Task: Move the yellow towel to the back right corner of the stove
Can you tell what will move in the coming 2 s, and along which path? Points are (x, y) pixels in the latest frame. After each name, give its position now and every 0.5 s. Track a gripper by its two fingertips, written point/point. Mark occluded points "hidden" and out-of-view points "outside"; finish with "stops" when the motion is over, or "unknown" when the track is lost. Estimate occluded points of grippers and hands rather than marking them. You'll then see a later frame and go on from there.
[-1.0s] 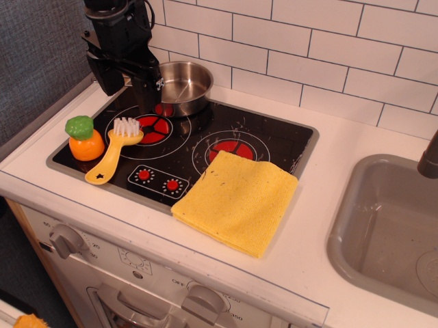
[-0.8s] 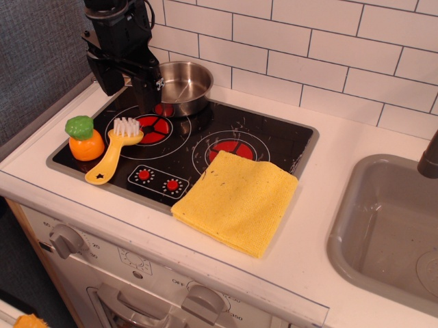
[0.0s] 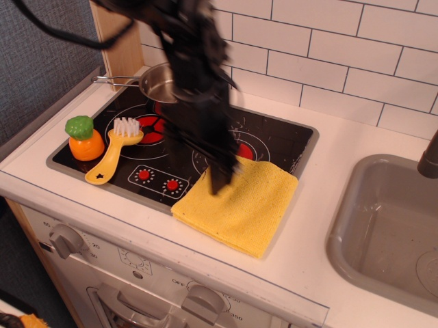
yellow towel: (237, 202) (242, 189) (251, 167) (269, 135) (270, 135)
black robot gripper: (180, 170)/(216, 193) (205, 174)/(243, 198) (222, 156)/(259, 176) (240, 126)/(278, 141) (245, 113)/(286, 127)

